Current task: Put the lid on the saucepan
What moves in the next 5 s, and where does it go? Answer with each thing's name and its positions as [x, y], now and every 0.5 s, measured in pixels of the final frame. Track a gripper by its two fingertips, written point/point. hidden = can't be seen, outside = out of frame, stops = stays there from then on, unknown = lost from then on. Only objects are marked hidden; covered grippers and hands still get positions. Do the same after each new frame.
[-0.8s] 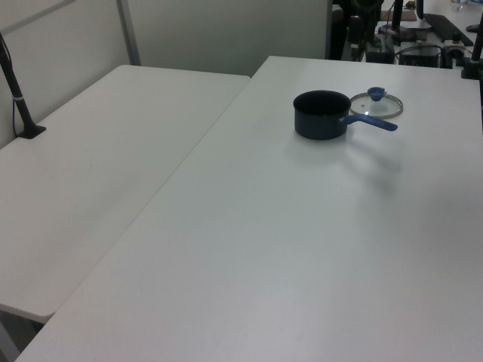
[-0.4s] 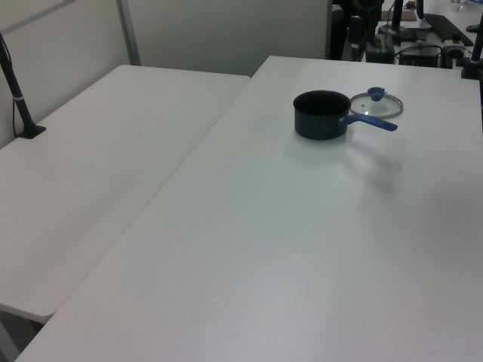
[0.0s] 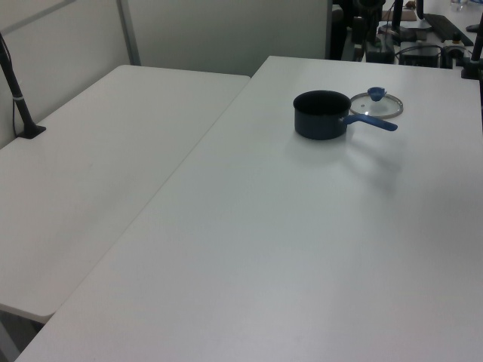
glass lid with blue knob: [377, 104] [377, 104] [377, 104] [376, 104] [374, 101] [361, 75] [337, 75] [318, 92] [323, 97] [323, 97] [321, 102]
robot gripper: [358, 61]/[360, 57] [376, 71]/[375, 63] [380, 88]/[378, 78] [380, 101]/[378, 91] [375, 98]/[375, 91] [361, 73]/[362, 67] [338, 73]/[340, 67] [318, 88]/[322, 83] [323, 94]/[328, 88] [324, 94]/[328, 89] [321, 100]/[327, 93]

